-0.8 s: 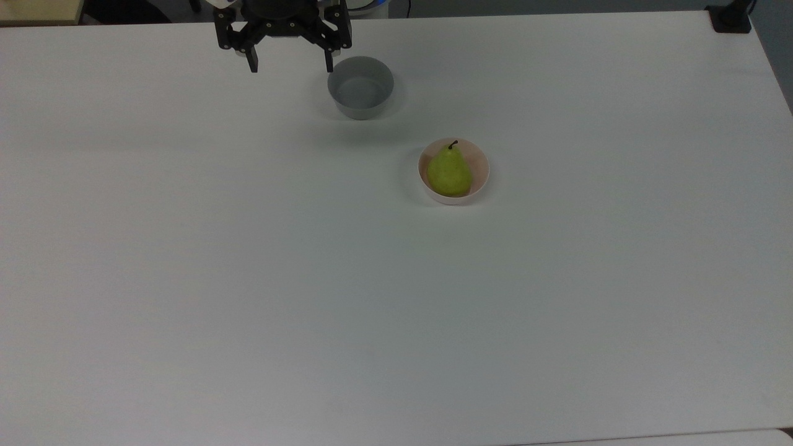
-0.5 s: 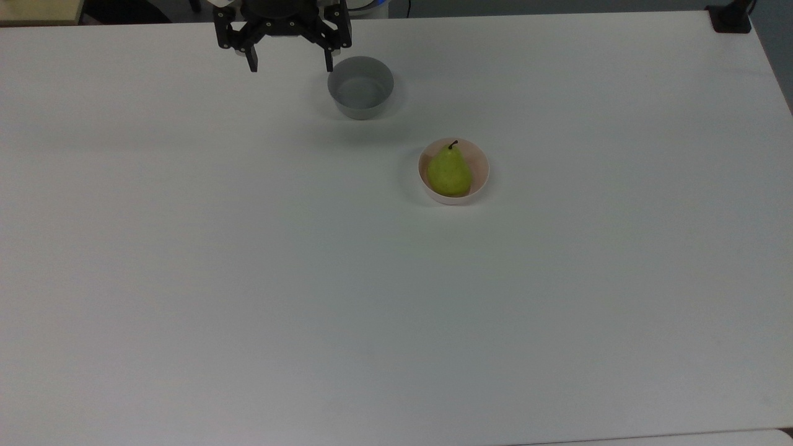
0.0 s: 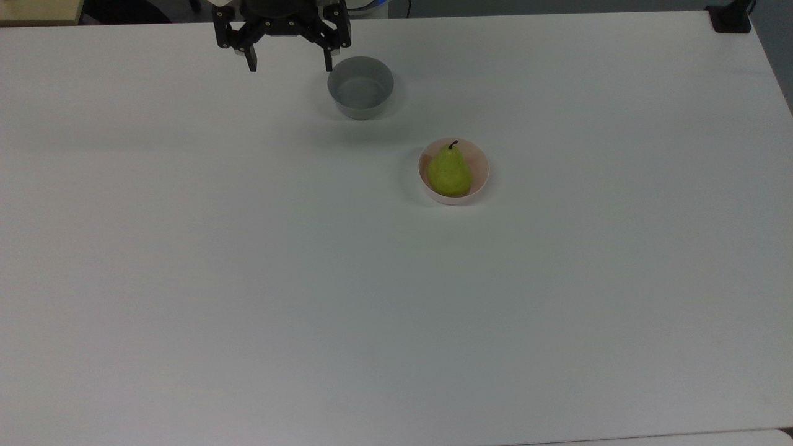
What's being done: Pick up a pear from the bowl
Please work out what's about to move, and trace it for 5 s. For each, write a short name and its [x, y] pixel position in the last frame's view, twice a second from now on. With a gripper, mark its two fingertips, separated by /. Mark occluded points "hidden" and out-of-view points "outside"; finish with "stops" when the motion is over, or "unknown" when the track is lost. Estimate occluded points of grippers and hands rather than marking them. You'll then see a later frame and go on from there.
black two-finger gripper: [253, 71]/[330, 71] [251, 69]/[327, 68] [248, 66]/[325, 64] [279, 67]/[355, 59] [357, 87]/[426, 76] [395, 124]/[458, 112] [411, 152]/[471, 138] [423, 168]/[480, 152] [426, 176]/[480, 158] [426, 179]/[479, 162] [429, 179]/[473, 166]

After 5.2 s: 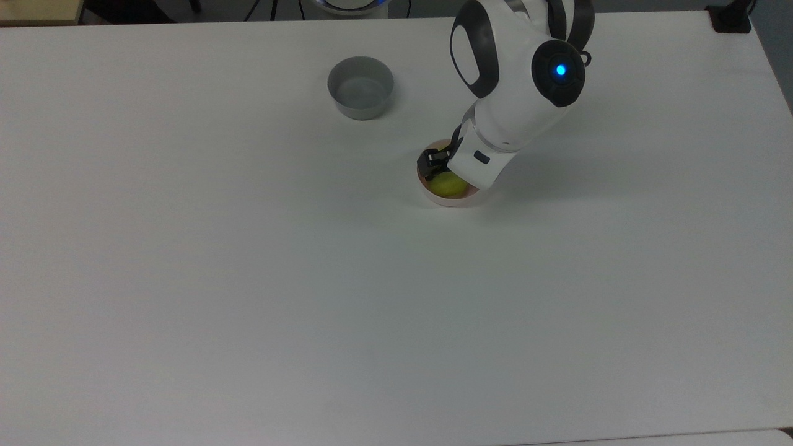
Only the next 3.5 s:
green pear: [449, 173] [431, 152] [391, 105] [330, 105] [325, 129] [343, 164] [340, 176] [338, 178]
black two-finger gripper: [430, 178]/[470, 167] [410, 156]/[454, 146] [366, 110]/[417, 103] [303, 110]/[357, 106] [298, 133]/[351, 128] [320, 169]/[367, 162] [319, 180]/[362, 171] [307, 184]/[363, 173]

